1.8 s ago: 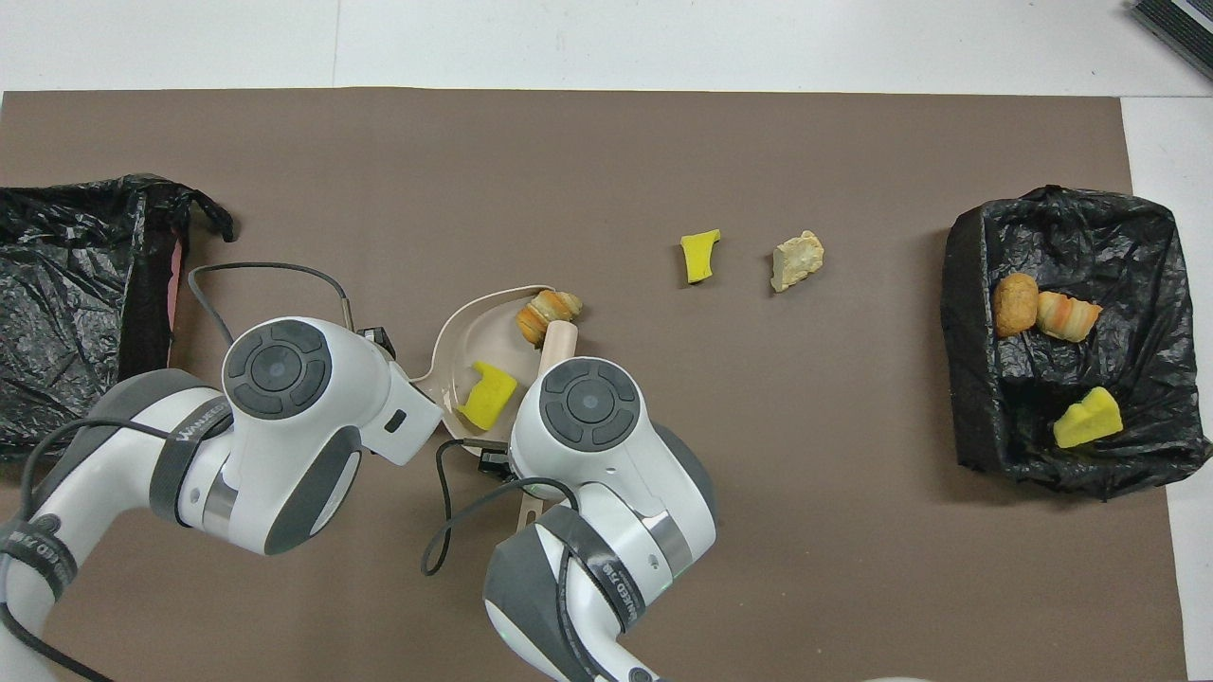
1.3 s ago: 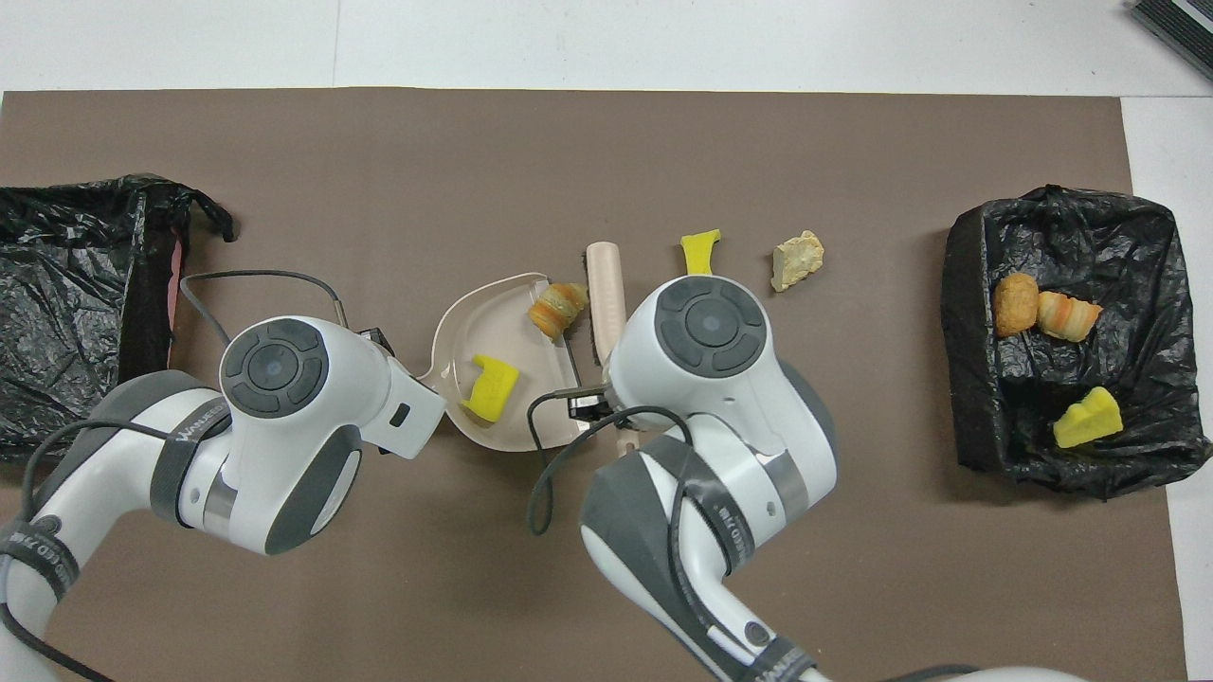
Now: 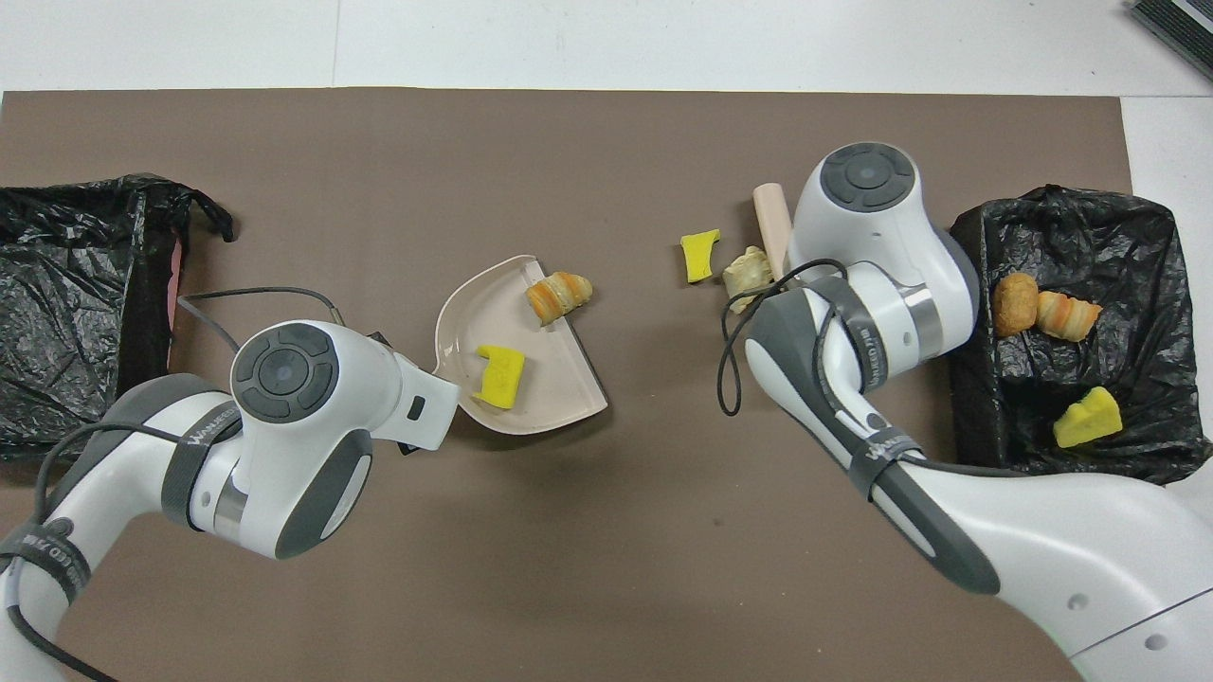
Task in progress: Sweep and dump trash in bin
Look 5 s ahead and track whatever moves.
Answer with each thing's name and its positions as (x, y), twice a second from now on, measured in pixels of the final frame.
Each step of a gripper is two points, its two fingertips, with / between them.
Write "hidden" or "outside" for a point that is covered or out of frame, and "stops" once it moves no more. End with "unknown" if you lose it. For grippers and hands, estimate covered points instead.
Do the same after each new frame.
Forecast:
beige dustpan: (493, 360) (493, 360) (487, 358) (481, 353) (467, 341) (391, 307) (281, 273) (126, 252) (34, 246) hidden hidden
beige hand brush: (792, 303) (649, 355) (584, 398) (572, 417) (574, 410) (561, 439) (545, 493) (542, 547) stops
striped bread roll: (559, 296) (529, 301) (502, 309) (491, 307) (476, 298) (387, 268) (266, 237) (105, 213) (4, 201) hidden hidden
large yellow sponge piece: (498, 375) (498, 375) (489, 379) (474, 381) (464, 368) (387, 337) (277, 308) (118, 292) (9, 290) hidden hidden
small yellow sponge piece: (699, 254) (590, 295) (527, 339) (503, 347) (505, 335) (433, 297) (320, 259) (159, 236) (42, 245) (13, 290) (39, 311)
pale bread chunk: (749, 275) (609, 332) (549, 364) (512, 374) (506, 367) (436, 333) (328, 298) (168, 280) (61, 280) hidden (25, 256)
robot's left gripper: (413, 404)/(403, 381) (413, 403)/(403, 381) (411, 405)/(401, 383) (399, 391)/(388, 369) (385, 384)/(373, 363) (321, 370)/(305, 349) (204, 351)/(182, 332) outside outside outside outside
robot's right gripper: (804, 328)/(786, 332) (671, 380)/(652, 384) (613, 427)/(595, 434) (600, 445)/(582, 452) (599, 439)/(580, 445) (588, 451)/(567, 455) (557, 540)/(536, 541) (557, 589)/(537, 589) (564, 588)/(545, 589) (567, 582)/(545, 583) (595, 506)/(539, 499)

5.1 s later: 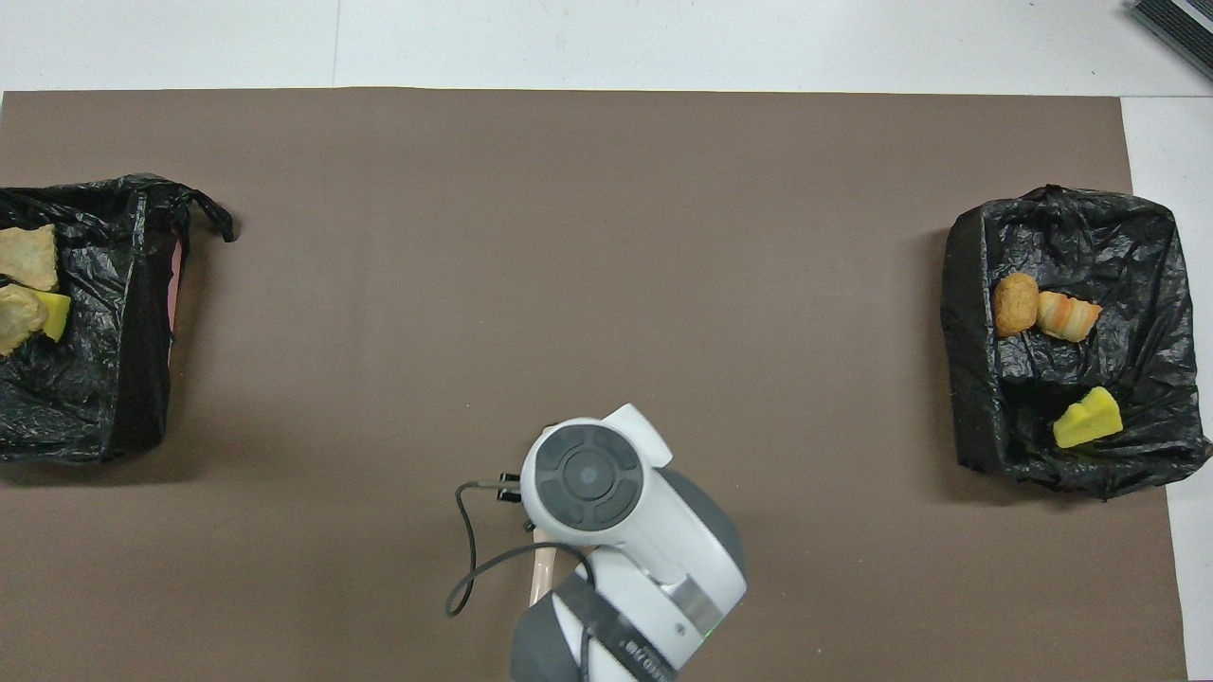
beige dustpan: hidden hidden hidden hidden hidden (79, 174) (216, 180) (444, 223) (559, 262) (581, 271) (586, 271)
small yellow sponge piece: (42, 313) (27, 315) (14, 316) (19, 309) (20, 307) (19, 307) hidden (19, 307) stops
robot's left gripper: outside outside outside outside outside outside (276, 279)/(247, 263) (488, 331)/(462, 321) (548, 354)/(524, 347) (572, 350)/(549, 346) (572, 342)/(533, 336)
robot's right gripper: (606, 490)/(544, 481) (739, 349)/(666, 324) (881, 297)/(798, 269) (1029, 312)/(928, 281) (1081, 315)/(973, 289) (1111, 310)/(1001, 296) (1098, 321)/(989, 315) (1090, 325)/(982, 321) stops

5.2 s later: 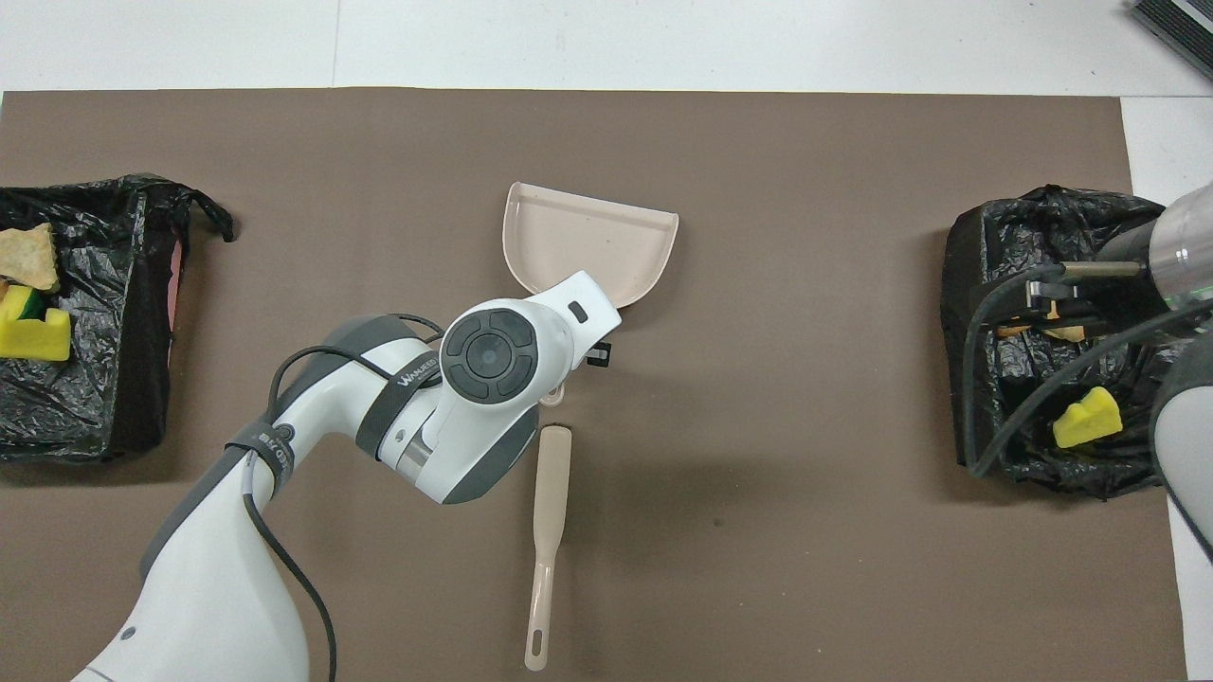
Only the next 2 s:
robot's left gripper: (566, 336)/(502, 325) (445, 305)/(367, 294) (280, 311)/(189, 310) (176, 333)/(63, 336) (160, 341)/(43, 344)

